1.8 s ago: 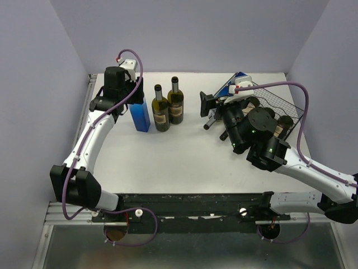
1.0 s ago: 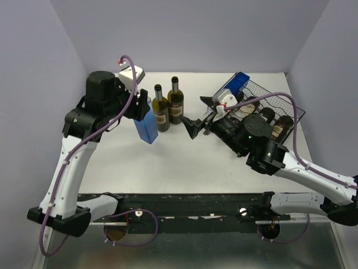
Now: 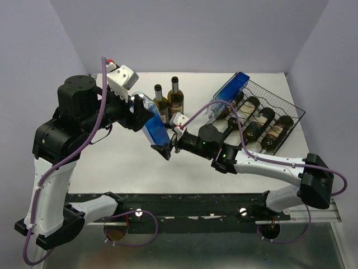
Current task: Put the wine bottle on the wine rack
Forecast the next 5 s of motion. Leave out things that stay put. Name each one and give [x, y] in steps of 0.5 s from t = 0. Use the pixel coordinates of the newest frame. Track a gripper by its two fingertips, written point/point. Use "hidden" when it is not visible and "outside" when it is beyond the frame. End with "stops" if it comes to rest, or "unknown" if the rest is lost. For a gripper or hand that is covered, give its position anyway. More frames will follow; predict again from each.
blue square glass bottle: [153, 119] [153, 114] [153, 111] [158, 109] [167, 120] [171, 131] [172, 133] [173, 132] [168, 124] [161, 113] [174, 107]
robot's left gripper: [141, 102]/[154, 113] [141, 99]/[155, 110] [135, 95]/[154, 111] [113, 89]/[137, 109] [124, 93]/[146, 111] [152, 120]/[165, 138] [156, 130]/[167, 146] [157, 138]/[168, 151] [156, 137]/[166, 148] [141, 122]/[155, 131] [155, 116]/[168, 125]
robot's right gripper: [152, 145]/[162, 125] [151, 136]/[160, 121] [156, 122]/[168, 109] [172, 113]/[181, 102] [180, 114]/[186, 103] [186, 122]/[186, 111] [187, 122]/[186, 113] [187, 121]/[186, 111] [187, 121]/[187, 111] [190, 114]/[195, 100] [215, 95]/[242, 77]

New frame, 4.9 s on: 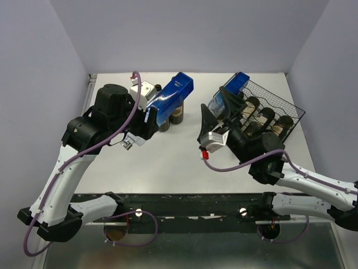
blue square glass bottle: [162, 108] [208, 105] [233, 102] [238, 106] [242, 105] [243, 108] stops
robot's left gripper: [146, 119]/[159, 128] [188, 117]/[200, 126] [218, 110]/[230, 115] [225, 115]/[237, 119] [230, 113]/[242, 116] [229, 115]/[241, 119] [229, 115]/[241, 119] [233, 108]/[246, 113] [235, 102]/[249, 107] [223, 84]/[239, 91] [159, 88]/[177, 91]
robot's right gripper: [202, 104]/[220, 87] [243, 86]/[278, 71] [259, 85]/[292, 74] [261, 87]/[294, 78] [260, 91]/[292, 83] [260, 94]/[291, 86] [258, 94]/[289, 87] [256, 94]/[287, 87] [257, 94]/[287, 87] [287, 75]/[316, 76] [271, 81]/[300, 84]

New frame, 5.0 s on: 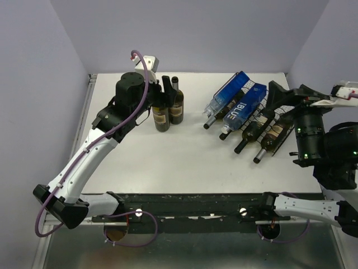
green wine bottle: [161, 111] [161, 111] [160, 112] [159, 115] [163, 113] [172, 124] [174, 123] [181, 123] [185, 124] [189, 125] [190, 123]
robot's left gripper: [158, 88]/[177, 91] [149, 96]/[163, 97] [154, 91]/[163, 93] [157, 93]/[162, 94] [157, 90]/[162, 93] [163, 103]/[166, 108] [162, 102]/[166, 107] [146, 97]/[161, 117] [160, 110]/[170, 128] [166, 129]/[172, 143] [166, 134]/[169, 139]
robot's right gripper: [270, 81]/[299, 84] [220, 92]/[248, 88] [198, 115]/[221, 107] [193, 122]/[215, 113] [179, 133]/[198, 120] [166, 139]/[181, 122] [168, 134]/[182, 118] [182, 128]/[194, 111] [191, 122]/[197, 107] stops

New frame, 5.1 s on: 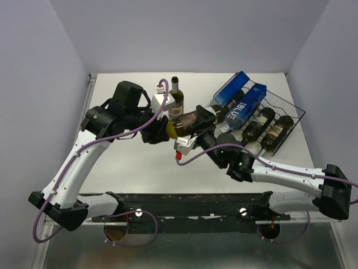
green wine bottle: [190, 123] [190, 122] [190, 108] [195, 93] [232, 96] [259, 106] [262, 112] [263, 113] stops
robot's left gripper: [166, 132]/[170, 139] [167, 136]/[169, 140] [166, 123]/[170, 128] [169, 110]/[175, 114] [210, 114]/[216, 117] [247, 129]/[253, 131] [250, 130]/[256, 131] [252, 131]/[258, 132] [250, 129]/[261, 130] [248, 127]/[264, 132] [241, 119]/[257, 127]
robot's right gripper: [192, 120]/[197, 106] [193, 119]/[197, 105] [195, 117]/[203, 101] [207, 104]/[230, 85] [244, 96]/[274, 78] [248, 97]/[275, 84] [251, 98]/[276, 87] [257, 99]/[280, 91] [259, 100]/[280, 93] [257, 97]/[280, 91] [256, 93]/[278, 88]

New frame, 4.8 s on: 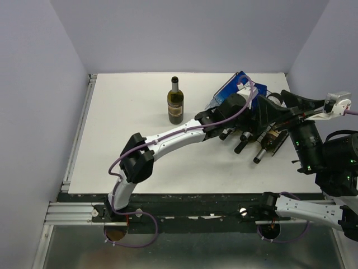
green wine bottle: [176, 103] [176, 103] [176, 103] [175, 101] [175, 99] [174, 103] [170, 127] [166, 139] [167, 136] [174, 130] [182, 123]
robot's left gripper: [249, 122]/[265, 127] [206, 96]/[225, 105] [160, 81]/[179, 83] [168, 84]/[181, 87] [172, 83]/[178, 85] [170, 74]/[176, 78] [167, 104]/[171, 110] [164, 115]/[167, 124] [164, 117]/[166, 125] [158, 112]/[164, 141] [149, 103]/[161, 131]
robot's right gripper: [259, 94]/[281, 89] [253, 93]/[276, 88] [241, 92]/[265, 87] [246, 93]/[269, 89] [243, 94]/[268, 90] [206, 116]/[229, 103] [177, 144]/[190, 124] [163, 156]/[172, 133] [161, 153]/[168, 135] [168, 140]/[178, 122] [182, 122]/[194, 107]

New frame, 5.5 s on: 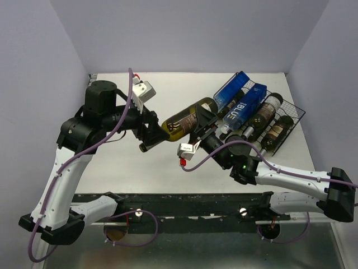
green wine bottle: [185, 122] [184, 120] [182, 115] [174, 97] [195, 93] [248, 105] [274, 112] [280, 120] [280, 125] stops
robot's left gripper: [160, 121]/[170, 136] [162, 133]/[168, 140] [163, 134]/[167, 138] [153, 114]/[159, 117] [172, 111]/[177, 115] [230, 122]/[236, 125] [265, 126]/[271, 128] [269, 138]/[275, 139] [269, 143]/[275, 143] [269, 141]/[284, 141] [262, 141]/[279, 144]
robot's right gripper: [190, 117]/[195, 105] [189, 115]/[193, 104] [191, 114]/[195, 102] [193, 113]/[201, 100] [221, 94]/[251, 78] [268, 90]/[301, 74] [288, 94]/[317, 79] [297, 97]/[323, 85] [293, 98]/[319, 87] stops

